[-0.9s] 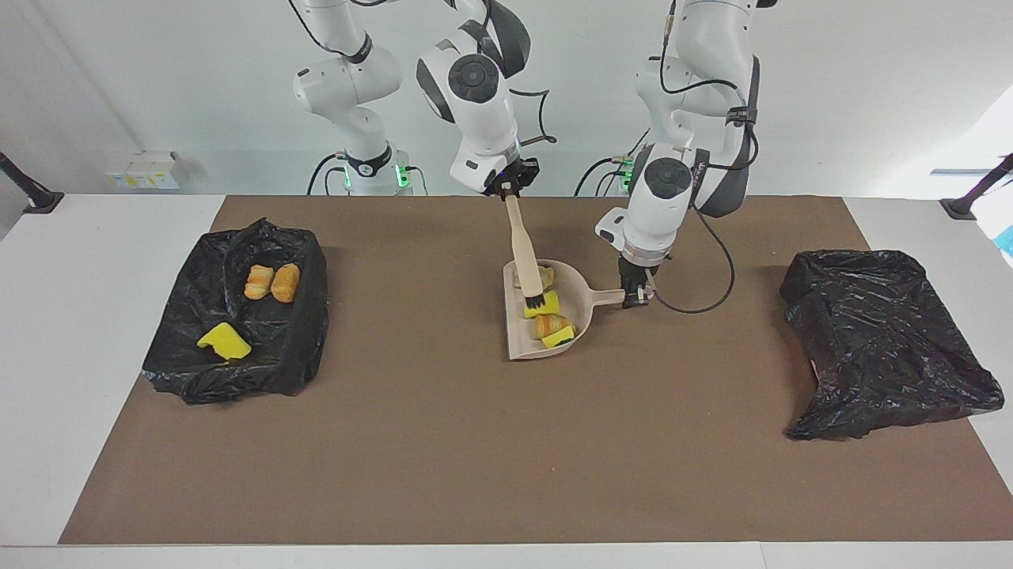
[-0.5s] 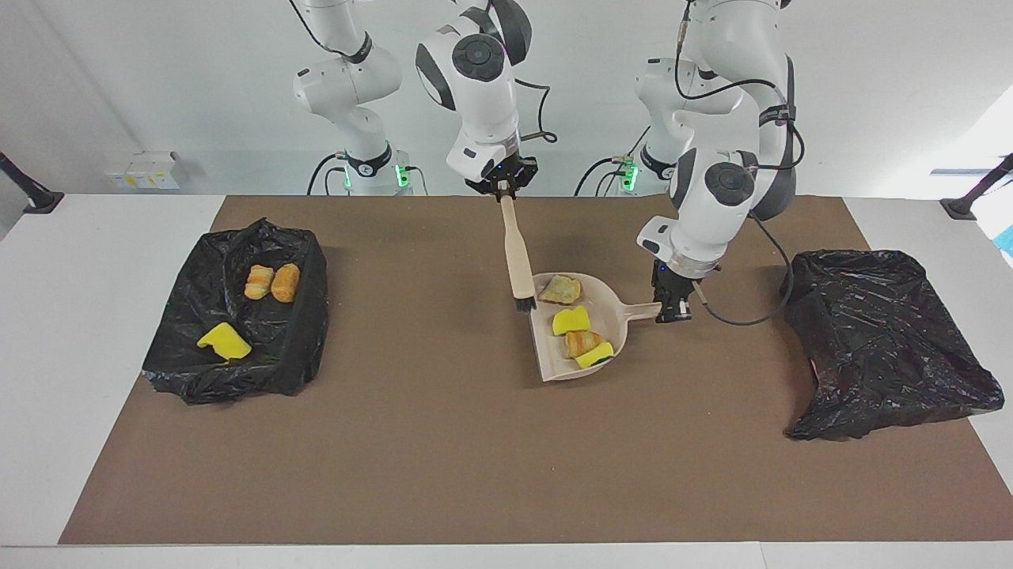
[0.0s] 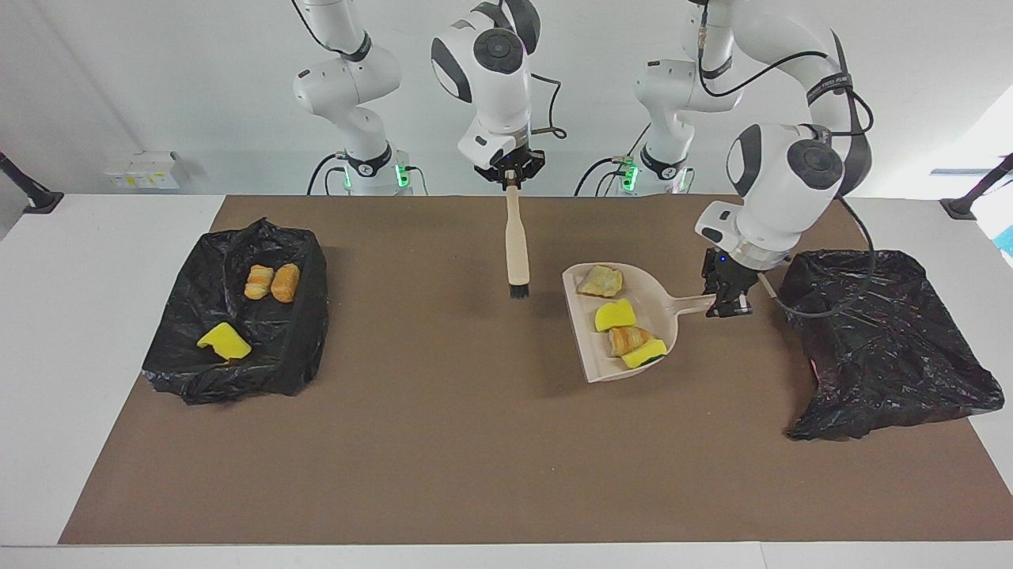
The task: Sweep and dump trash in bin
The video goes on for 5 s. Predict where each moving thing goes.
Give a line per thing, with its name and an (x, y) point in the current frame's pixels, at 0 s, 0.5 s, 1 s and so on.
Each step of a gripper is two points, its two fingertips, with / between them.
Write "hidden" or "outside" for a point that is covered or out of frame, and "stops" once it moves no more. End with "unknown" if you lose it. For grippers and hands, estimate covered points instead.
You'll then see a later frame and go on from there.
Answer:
wooden hand brush: (516, 245) (544, 228) (552, 229) (551, 236) stops
beige dustpan: (622, 319) (705, 311) (763, 305) (851, 283) (900, 285) (926, 300) (947, 294) (968, 269) (967, 263) (887, 285) (816, 310)
pale bread chunk: (600, 281) (675, 270) (727, 264) (811, 245) (860, 250) (881, 266) (852, 273) (853, 273) (853, 273) hidden (853, 273)
rounded yellow sponge piece: (614, 315) (698, 304) (758, 297) (846, 276) (893, 280) (910, 296) (907, 298) (906, 293) (905, 291) hidden (905, 291)
striped croissant: (628, 338) (716, 330) (777, 324) (867, 301) (913, 304) (929, 319) (898, 330) (905, 332) stops
long yellow sponge piece: (644, 352) (740, 342) (809, 335) (902, 310) (946, 313) (951, 334) (928, 340) (919, 361) stops
robot's left gripper: (708, 301)/(714, 314) (792, 286)/(801, 299) (880, 261)/(892, 274) (954, 237)/(968, 249) (999, 254)/(1011, 267) outside outside outside outside (950, 236)/(963, 249) (839, 250)/(855, 260)
robot's right gripper: (506, 187)/(518, 187) (536, 174)/(547, 173) (544, 185)/(555, 184) (541, 189)/(551, 189) (539, 191)/(553, 190) (537, 196)/(563, 195) (489, 213)/(529, 216) (408, 233)/(448, 243) (330, 224)/(379, 233) (283, 200)/(336, 212) (269, 190)/(323, 202)

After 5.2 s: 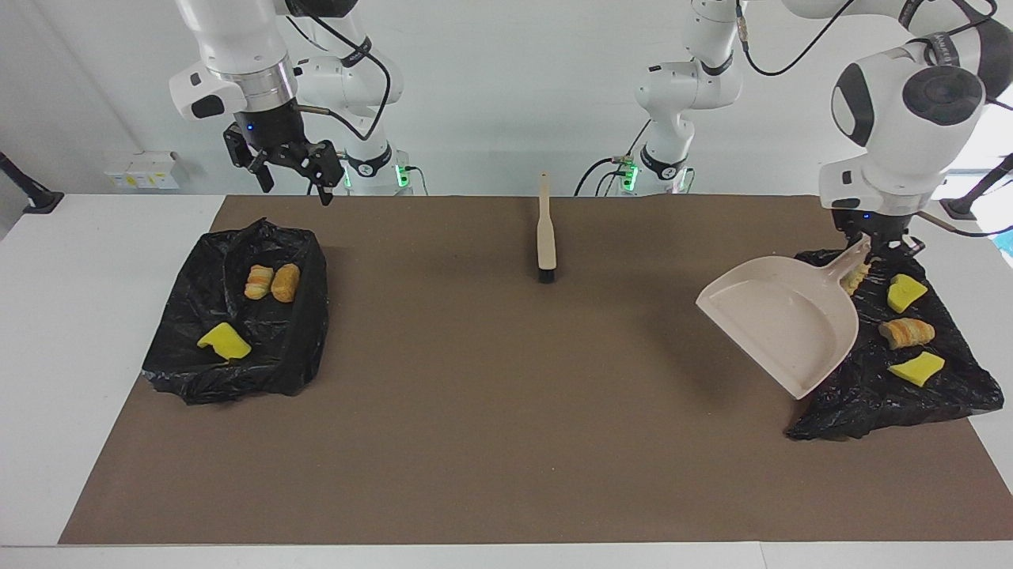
beige dustpan: (785, 321) (660, 329) (621, 339) (562, 366) (543, 377) stops
robot's left gripper: (781, 249)/(797, 257) (673, 244)/(689, 248) (612, 266)/(628, 269) (552, 296)/(567, 298) (538, 302)/(561, 304) (555, 309)/(599, 307) (616, 317)/(662, 311) (712, 306)/(762, 304) (764, 285)/(816, 286) (777, 246)/(831, 248) (778, 217)/(833, 221)
robot's right gripper: (266, 190)/(320, 202) (263, 189)/(318, 202) (256, 189)/(309, 202) (247, 189)/(298, 202) stops

